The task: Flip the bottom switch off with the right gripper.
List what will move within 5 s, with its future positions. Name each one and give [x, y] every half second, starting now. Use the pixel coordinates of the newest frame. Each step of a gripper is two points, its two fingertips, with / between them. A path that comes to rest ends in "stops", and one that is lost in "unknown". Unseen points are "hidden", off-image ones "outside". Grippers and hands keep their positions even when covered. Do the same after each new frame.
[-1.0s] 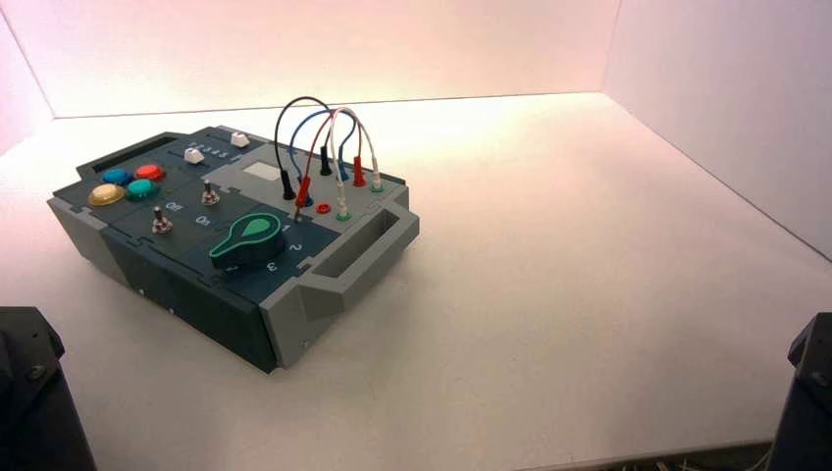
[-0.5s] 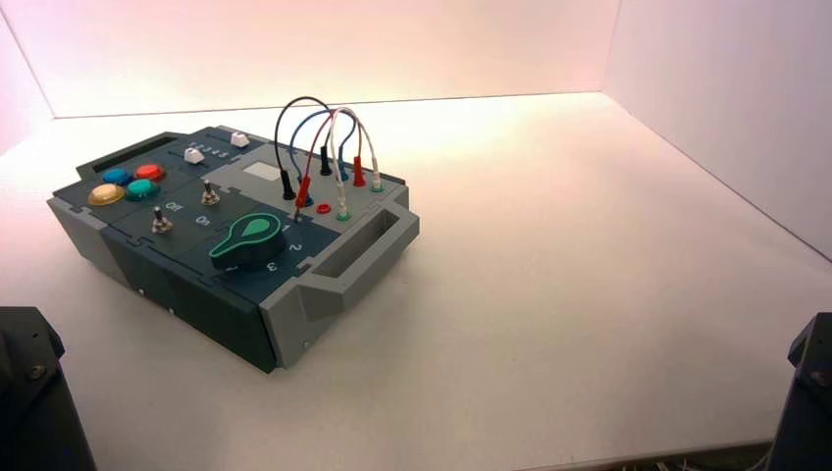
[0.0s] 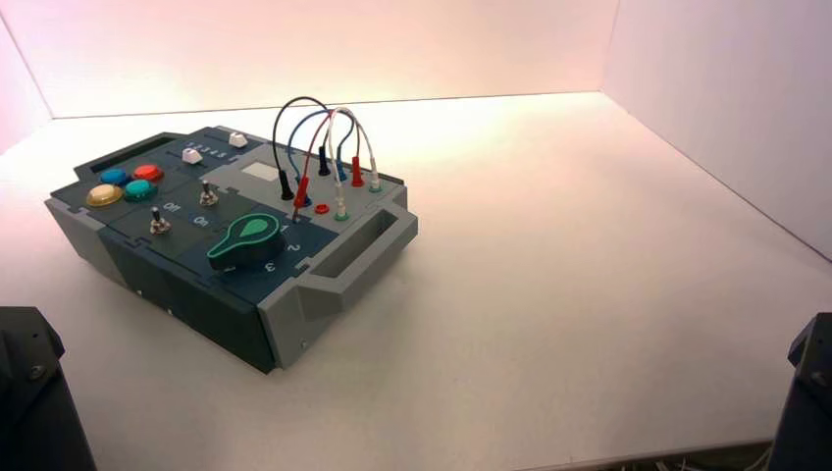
grey and blue control box: [238, 234] [238, 234] [238, 234] [238, 234] [238, 234] [238, 234] [256, 226] [293, 218] [336, 212] [374, 211] [374, 211]
metal toggle switch: [161, 221] [161, 221] [161, 221] [161, 221] [161, 221] [161, 221] [189, 215] [241, 209] [302, 206] [364, 207] [364, 207]
robot's right gripper: outside [451, 72]/[453, 72] [406, 176]/[407, 176] [362, 214]/[363, 213] [368, 231]/[369, 231] [373, 229]/[373, 229] [403, 206]/[404, 206] [445, 183]/[446, 183] [495, 168]/[496, 168] [530, 158]/[530, 158] [541, 55]/[542, 55]

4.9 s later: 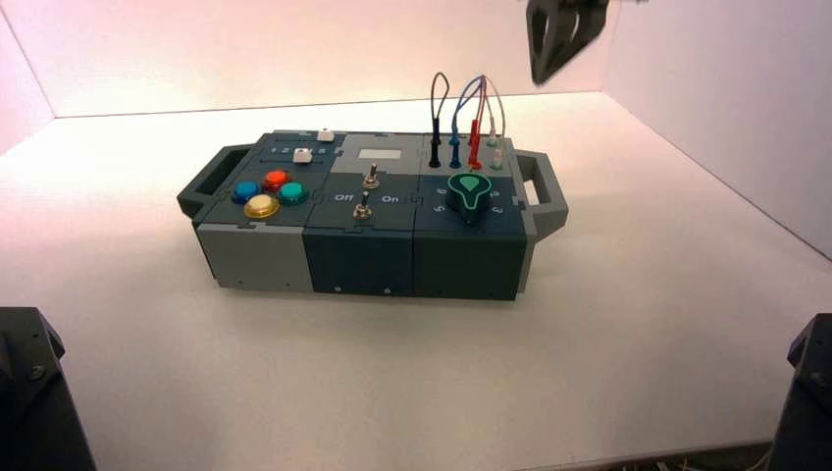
robot's left gripper: outside [186, 39]/[186, 39] [249, 119]/[249, 119] [272, 147]/[272, 147] stops
robot's right gripper: [543, 73]/[544, 73] [465, 63]/[466, 63] [479, 86]/[480, 87] [456, 138]/[457, 138] [395, 190]/[396, 190] [378, 200]/[379, 200] [371, 213]/[372, 213] [374, 211]/[375, 211] [367, 201]/[369, 200] [364, 201]/[365, 201] [357, 199]/[358, 199]

